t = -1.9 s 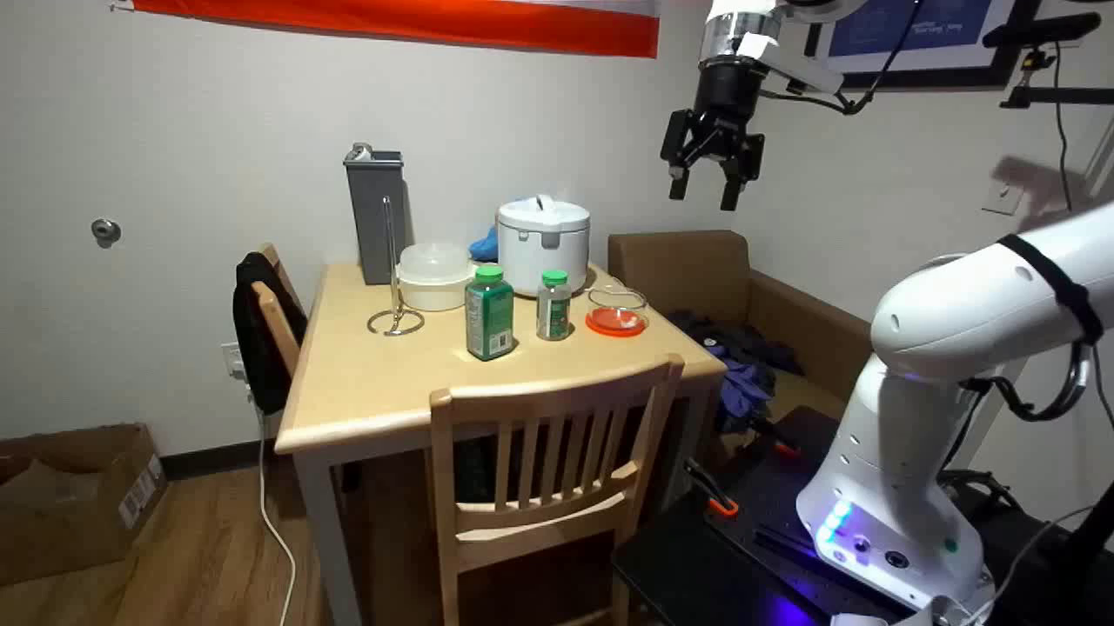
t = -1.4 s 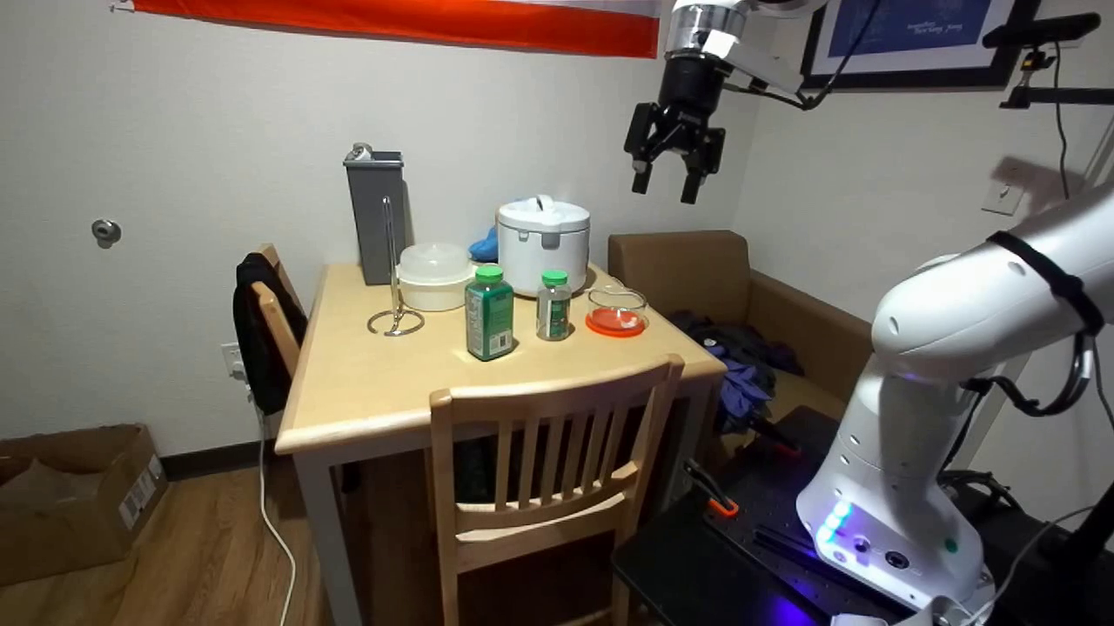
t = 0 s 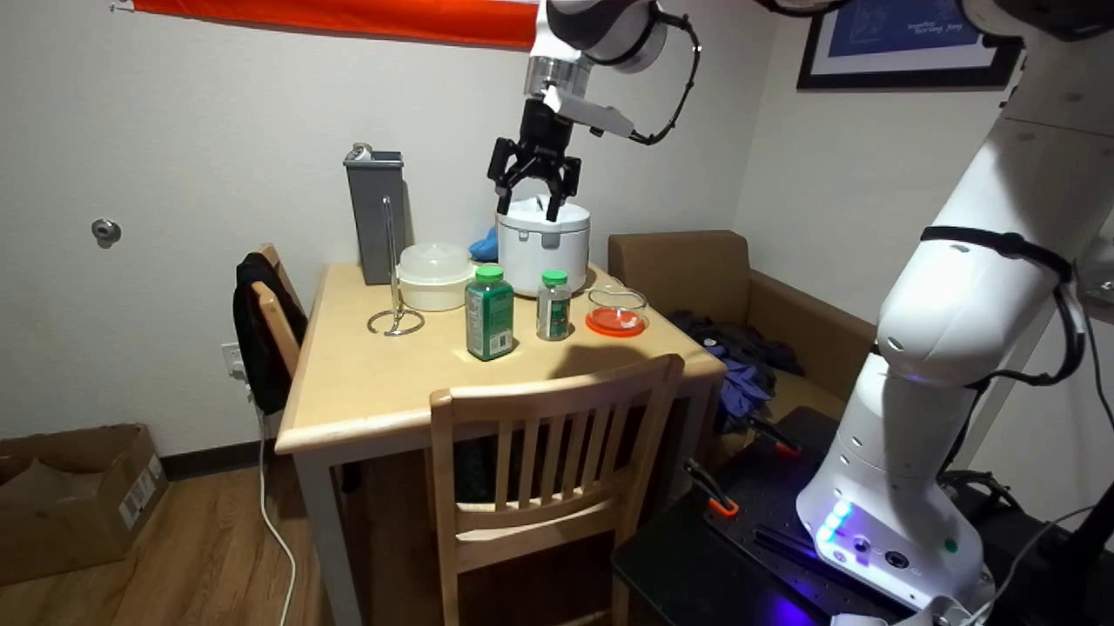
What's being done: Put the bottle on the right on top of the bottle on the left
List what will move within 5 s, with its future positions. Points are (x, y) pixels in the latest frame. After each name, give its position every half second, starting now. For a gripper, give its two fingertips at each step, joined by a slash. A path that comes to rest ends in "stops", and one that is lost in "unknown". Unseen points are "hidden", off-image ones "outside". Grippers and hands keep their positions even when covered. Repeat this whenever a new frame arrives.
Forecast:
gripper: (548, 220)/(504, 213) (536, 230)/(493, 228) (516, 246)/(473, 243) (514, 248)/(475, 255) (532, 235)/(493, 241) (527, 245)/(488, 249) (546, 249)/(506, 247) (550, 257)/(511, 255) (577, 266)/(541, 266) (577, 274)/(542, 273) (572, 280)/(548, 279)

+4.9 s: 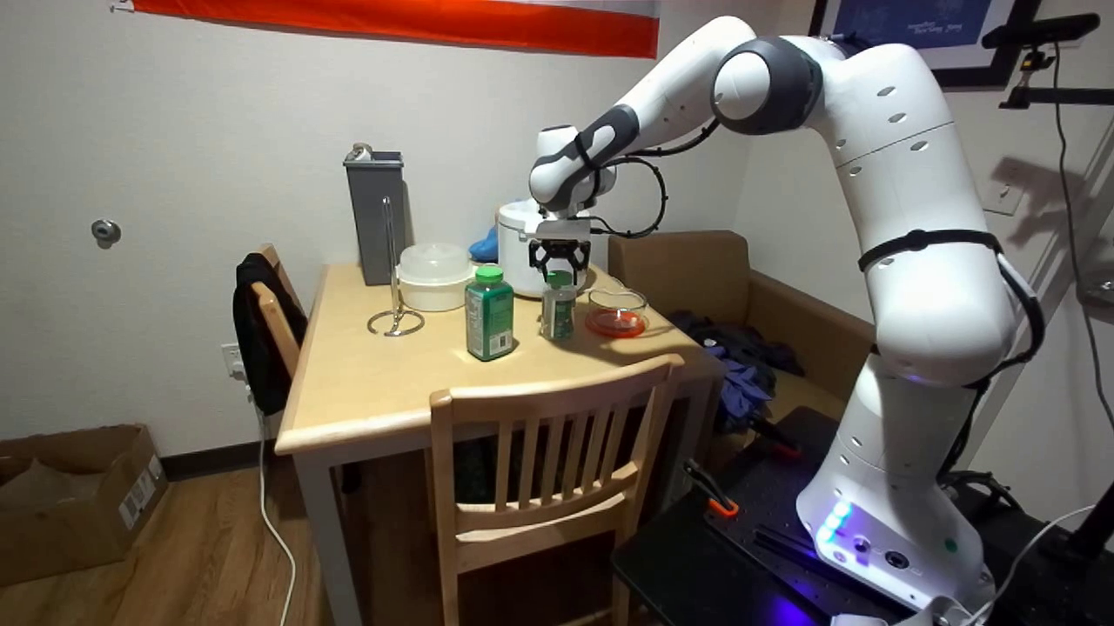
small clear bottle with green cap: (559, 306) (555, 289) (551, 272) (535, 231) (507, 216) (499, 215) (492, 220) (486, 225) stops
gripper: (575, 282)/(548, 281) (568, 272)/(545, 271) (564, 250)/(540, 250) (552, 203)/(526, 202) (521, 186)/(494, 184) (511, 184)/(483, 185) (504, 188)/(476, 189) (497, 196)/(469, 197) stops

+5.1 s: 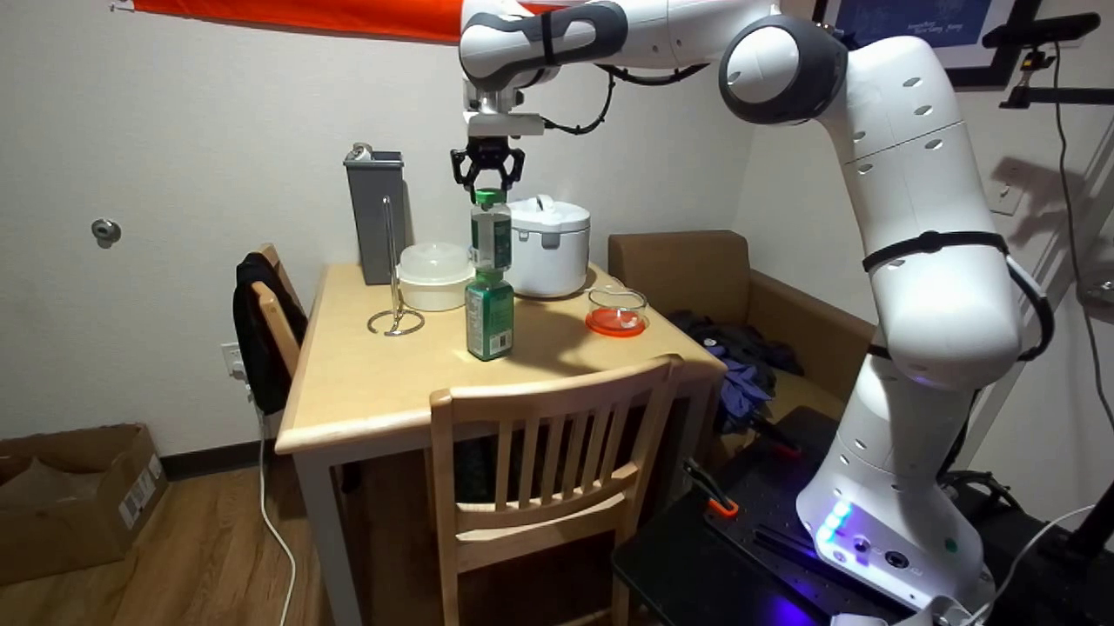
gripper: (502, 201)/(475, 202) (503, 202)/(476, 204) (501, 203)/(474, 204) (500, 203)/(473, 204) (500, 203)/(472, 204) (503, 201)/(468, 203) (504, 201)/(469, 203) (506, 200)/(471, 201) (506, 187)/(465, 187) (508, 170)/(466, 168) (527, 141)/(484, 137)

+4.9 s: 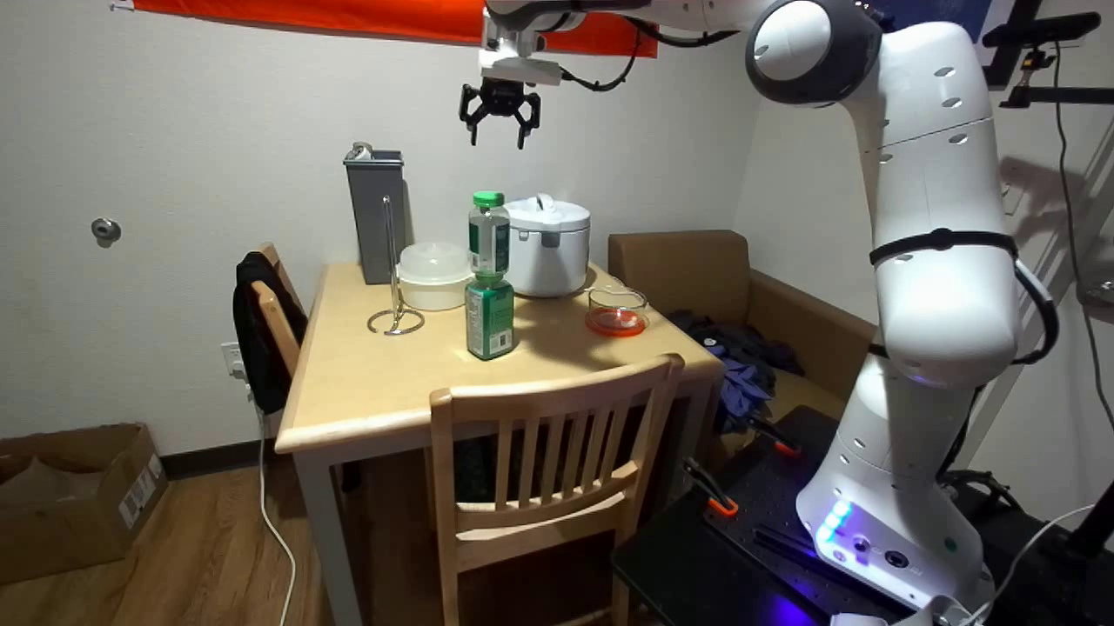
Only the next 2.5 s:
gripper: (518, 148)/(475, 144) (556, 143)/(514, 139) (595, 181)/(552, 179) (611, 218)/(568, 217) (608, 249)/(566, 245) (606, 265)/(565, 260)

